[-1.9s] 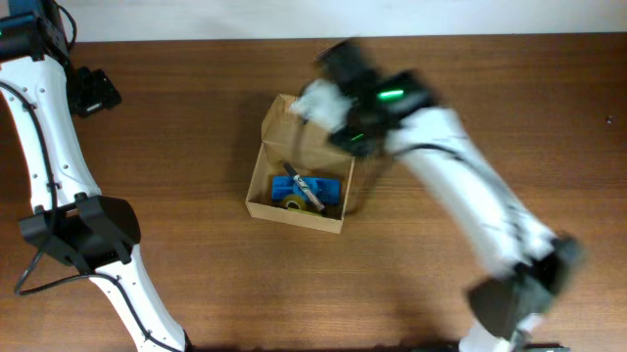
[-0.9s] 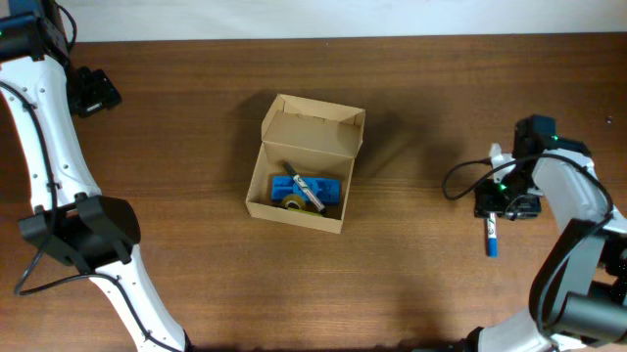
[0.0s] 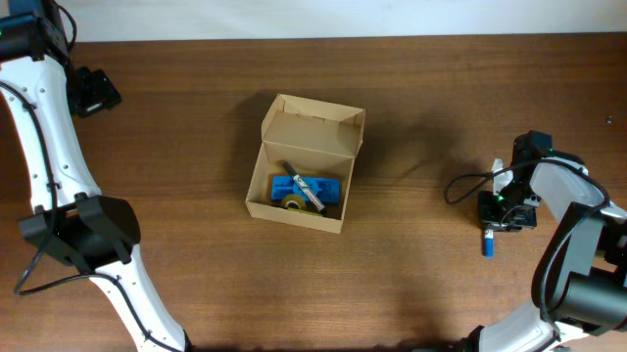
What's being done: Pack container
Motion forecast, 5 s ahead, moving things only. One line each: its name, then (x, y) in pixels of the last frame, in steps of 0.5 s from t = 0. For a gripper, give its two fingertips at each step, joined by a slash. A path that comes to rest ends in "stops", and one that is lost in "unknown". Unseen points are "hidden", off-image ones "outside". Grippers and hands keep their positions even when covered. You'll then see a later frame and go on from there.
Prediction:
white marker with blue cap: (489, 224) (489, 223) (485, 187) hidden hidden (295, 200) (295, 207) stops
white marker with black cap: (304, 187) (304, 187) (304, 187) (304, 187) (304, 187) hidden (317, 196) stops
robot's left gripper: (57, 136)/(108, 110) (57, 136)/(108, 110) (57, 136)/(108, 110) (57, 136)/(108, 110) (57, 136)/(108, 110) (57, 136)/(108, 110) (57, 136)/(108, 110) (70, 125)/(117, 97) (160, 124)/(160, 124) (219, 162)/(219, 162) (219, 161)/(221, 160)
robot's right gripper: (486, 228)/(490, 229) (488, 226)/(488, 226) (475, 163)/(475, 163) (345, 120)/(345, 120) (294, 195)/(294, 195) (294, 210)/(300, 189) (295, 189)/(306, 152) (380, 112)/(416, 79) (463, 116)/(467, 115) (399, 143)/(399, 143) (363, 128)/(363, 128)

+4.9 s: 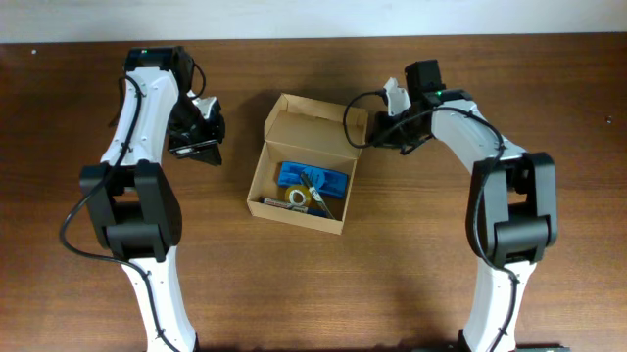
cardboard box with hinged lid: (308, 163) (303, 162) (303, 162) (303, 162) (302, 160) (302, 156) (302, 153) (300, 182) stops
robot's left gripper: (219, 163)/(221, 162) (219, 153)/(223, 152) (235, 135)/(235, 135) (253, 135)/(253, 135) (269, 123)/(269, 123) (274, 97)/(274, 97) (276, 76)/(276, 76) (283, 95)/(283, 95) (293, 106)/(293, 106) (265, 183)/(265, 183) (266, 207)/(266, 207)
robot's right gripper: (368, 137)/(368, 137) (353, 114)/(353, 114) (377, 125)/(377, 125) (362, 146)/(362, 146) (342, 138)/(342, 138) (334, 111)/(334, 111) (329, 100)/(329, 100) (326, 121)/(326, 121) (335, 162)/(335, 162) (354, 166)/(354, 166) (355, 203)/(355, 203)

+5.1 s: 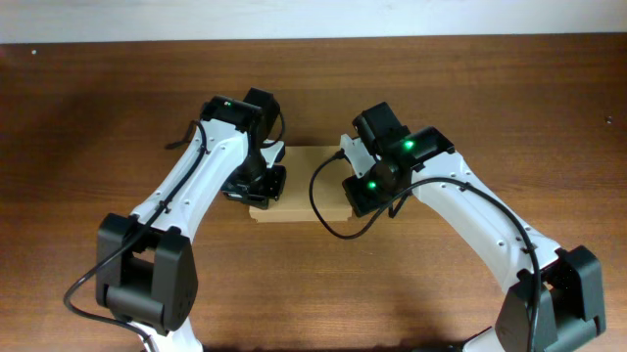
robot's left gripper: (266, 207)/(266, 207) (266, 206)/(266, 206) (266, 206)/(266, 206) (232, 119)/(234, 119) (130, 67)/(154, 60) (110, 75)/(171, 56) stops
robot's right gripper: (354, 202)/(354, 202) (346, 199)/(346, 199) (343, 199)/(343, 199) (353, 98)/(353, 98) (479, 16)/(483, 16) (459, 8)/(524, 3) (458, 8)/(524, 3) (461, 18)/(526, 13) (491, 119)/(567, 111) (458, 198)/(515, 196) (456, 207)/(513, 205)

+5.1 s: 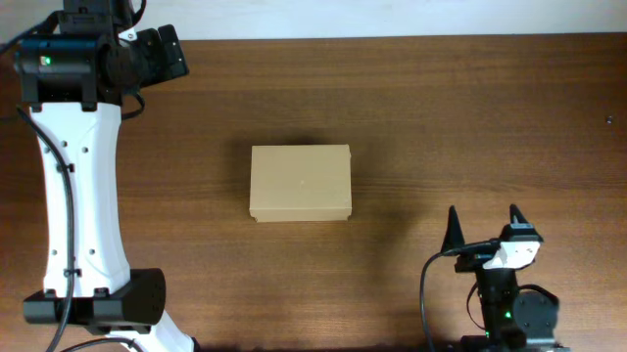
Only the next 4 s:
robot's left gripper: (110, 75)/(171, 56) (110, 75)/(171, 56) (110, 75)/(170, 56) (91, 157)/(156, 133) (90, 193)/(148, 176) (111, 212)/(164, 199) (140, 225)/(187, 209) stops
robot's right gripper: (453, 208)/(509, 206) (445, 213)/(497, 212) stops

